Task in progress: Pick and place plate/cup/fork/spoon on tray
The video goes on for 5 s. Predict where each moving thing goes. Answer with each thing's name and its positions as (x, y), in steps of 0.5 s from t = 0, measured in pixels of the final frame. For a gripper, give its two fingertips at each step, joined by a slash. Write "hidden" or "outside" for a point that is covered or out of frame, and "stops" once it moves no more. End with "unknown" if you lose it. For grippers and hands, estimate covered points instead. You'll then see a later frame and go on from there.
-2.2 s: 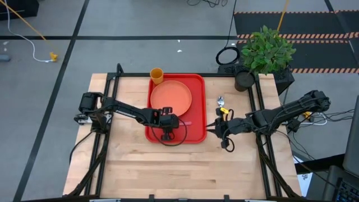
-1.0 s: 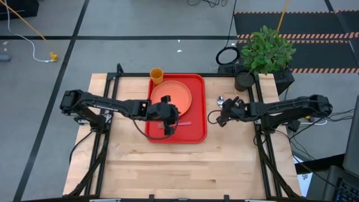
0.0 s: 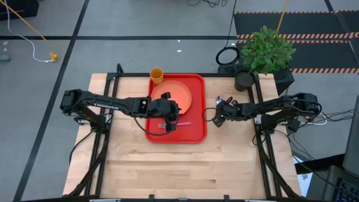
metal spoon with orange handle: (222, 111) (221, 111) (221, 111) (213, 114) (199, 121) (184, 130) (177, 135) stops
robot's left gripper: (181, 109)/(182, 114) (181, 109)/(182, 114) (181, 109)/(182, 114) (181, 110)/(181, 114) (170, 115)/(171, 120) (167, 120)/(167, 125) stops
robot's right gripper: (217, 113)/(221, 110) (218, 112)/(219, 111) (219, 111)/(220, 110) (210, 114)/(211, 114) (198, 120)/(198, 119) (181, 131)/(181, 129) (172, 137)/(172, 135) (173, 133)/(173, 132) (175, 133)/(175, 132) (174, 133)/(174, 131) (176, 132)/(175, 128)

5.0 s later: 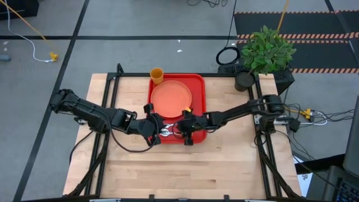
robot's left gripper: (166, 120)/(167, 124) (166, 119)/(167, 123) (165, 111)/(166, 116) (162, 106)/(162, 111) (162, 110)/(162, 110) (162, 114)/(162, 114) (162, 113)/(162, 114) (162, 114)/(162, 114) (161, 115)/(161, 115) (159, 114)/(159, 115) (152, 116)/(152, 116)
robot's right gripper: (176, 132)/(175, 128) (185, 128)/(185, 123) (202, 117)/(202, 114) (211, 117)/(211, 117) (214, 120)/(214, 120) (217, 124)/(217, 124) (221, 122)/(221, 122) (225, 123)/(225, 123) stops

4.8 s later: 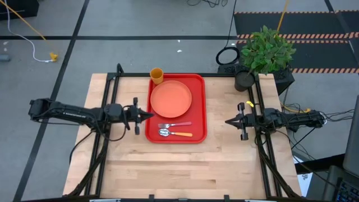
robot's left gripper: (154, 115)/(154, 115) (150, 117)/(150, 118) (148, 116)/(148, 116) (145, 117)/(145, 117) (144, 119)/(144, 119) (142, 120)/(142, 120) stops

